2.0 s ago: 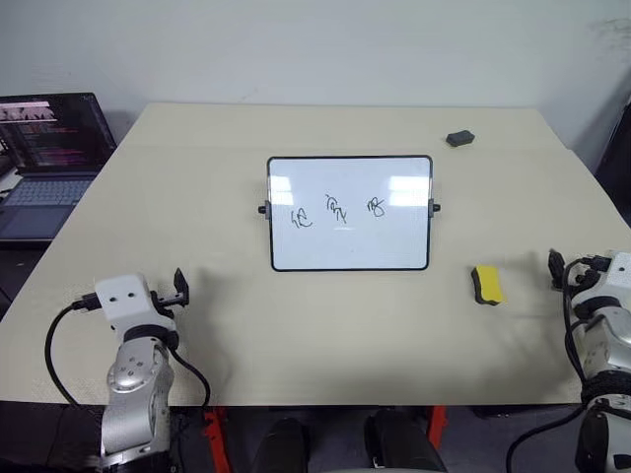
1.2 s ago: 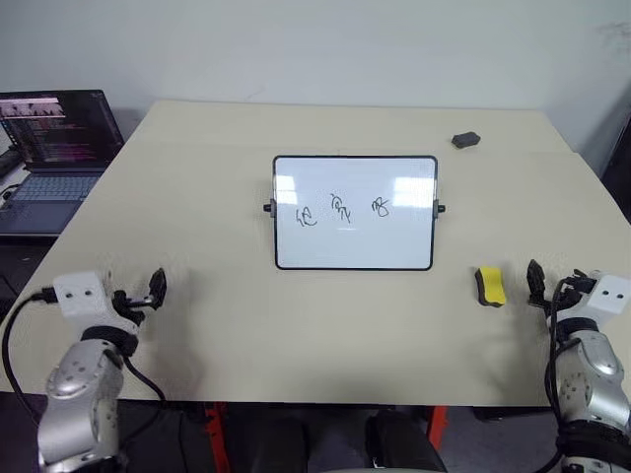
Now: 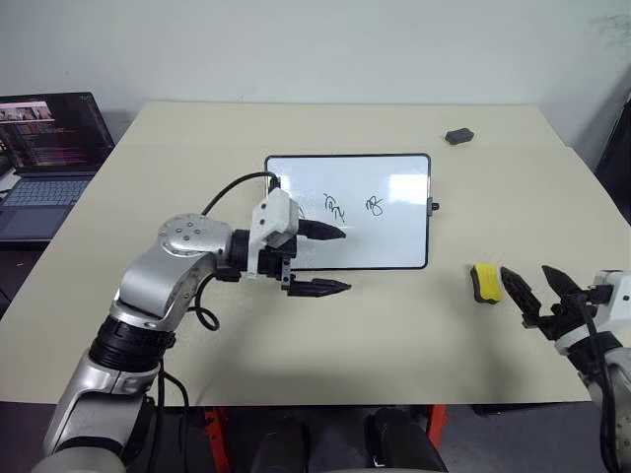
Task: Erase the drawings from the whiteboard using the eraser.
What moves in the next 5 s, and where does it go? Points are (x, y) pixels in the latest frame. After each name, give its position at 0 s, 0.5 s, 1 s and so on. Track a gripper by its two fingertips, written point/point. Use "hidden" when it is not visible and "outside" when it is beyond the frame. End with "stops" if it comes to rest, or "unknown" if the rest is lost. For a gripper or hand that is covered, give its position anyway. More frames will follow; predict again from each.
yellow and black eraser: (486, 285) (486, 285) (486, 285) (486, 285) (486, 285) (486, 285) (486, 285) (470, 251) (451, 208) (411, 173) (390, 180)
left gripper: (346, 236)/(351, 287) (367, 252)/(367, 304) (381, 265)/(378, 317) (381, 269)/(379, 321) (382, 269)/(380, 321) (379, 267)/(378, 319) (379, 268)/(378, 319) (356, 254)/(365, 301) (329, 237)/(349, 276) (312, 226)/(337, 262) (315, 224)/(338, 259)
right gripper: (501, 267)/(542, 265) (478, 281)/(519, 282) (473, 261)/(512, 270) (472, 263)/(509, 268) (469, 265)/(503, 269) (469, 270)/(498, 268) (467, 268)/(497, 267) (452, 238)/(478, 232) (431, 198)/(453, 187) (394, 165)/(413, 152) (375, 173)/(392, 161)

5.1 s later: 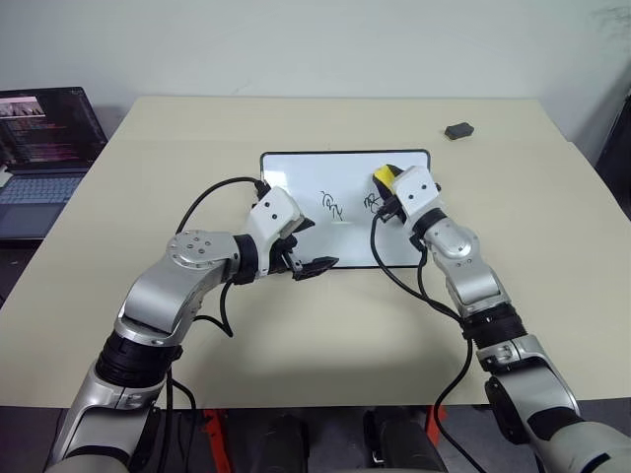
yellow and black eraser: (387, 183) (372, 210) (377, 206) (385, 203) (377, 234) (398, 227) (419, 251) (412, 233) (360, 181) (341, 187) (340, 212)
left gripper: (315, 224)/(339, 259) (310, 229)/(334, 263) (292, 237)/(316, 269) (292, 241)/(316, 273) (293, 238)/(319, 270) (285, 238)/(314, 266) (253, 249)/(289, 268) (239, 241)/(278, 258) (252, 227)/(290, 247) (271, 218)/(306, 243) (276, 220)/(309, 246)
right gripper: (373, 176)/(389, 165) (356, 206)/(370, 193) (361, 202)/(376, 190) (370, 197)/(384, 185) (360, 229)/(374, 217) (377, 218)/(393, 206) (396, 244)/(411, 232) (387, 227)/(403, 213) (341, 177)/(355, 164) (326, 184)/(337, 170) (324, 211)/(335, 197)

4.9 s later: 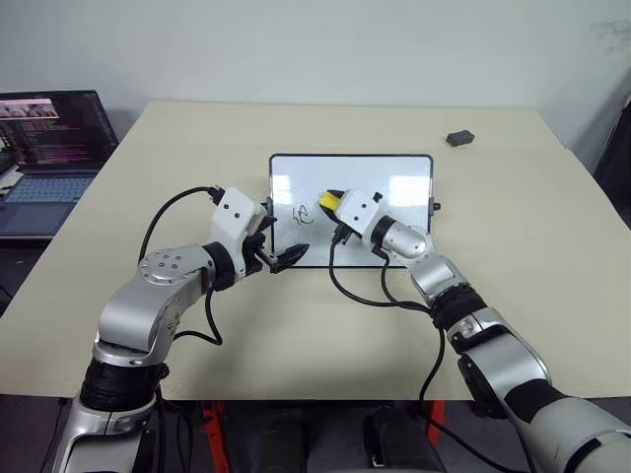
yellow and black eraser: (335, 206) (357, 237) (346, 223) (337, 212) (341, 180) (355, 196) (389, 203) (403, 264) (346, 189) (303, 207) (304, 218)
left gripper: (277, 219)/(310, 244) (273, 225)/(306, 250) (273, 225)/(306, 251) (273, 226)/(306, 252) (274, 227)/(307, 252) (270, 221)/(303, 245) (252, 215)/(289, 236) (219, 226)/(261, 238) (224, 226)/(265, 239) (242, 234)/(278, 253) (239, 240)/(274, 261)
right gripper: (319, 204)/(330, 190) (342, 237)/(352, 224) (330, 223)/(340, 208) (322, 211)/(332, 197) (326, 178)/(338, 164) (339, 193)/(352, 178) (370, 196)/(386, 182) (382, 257)/(397, 244) (328, 185)/(341, 170) (287, 208)/(296, 192) (288, 219)/(297, 204)

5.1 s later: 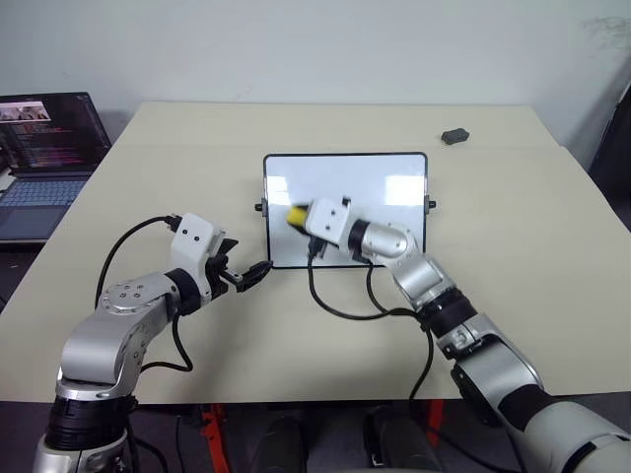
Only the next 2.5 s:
yellow and black eraser: (304, 220) (314, 198) (311, 224) (410, 223) (486, 277) (487, 275)
left gripper: (239, 241)/(273, 262) (241, 245)/(274, 266) (247, 243)/(282, 266) (302, 229)/(329, 265) (363, 240)/(377, 289) (362, 254)/(374, 303)
right gripper: (288, 222)/(297, 206) (299, 198)/(309, 182) (295, 225)/(304, 209) (393, 218)/(411, 206) (470, 264)/(494, 259) (472, 261)/(500, 255)

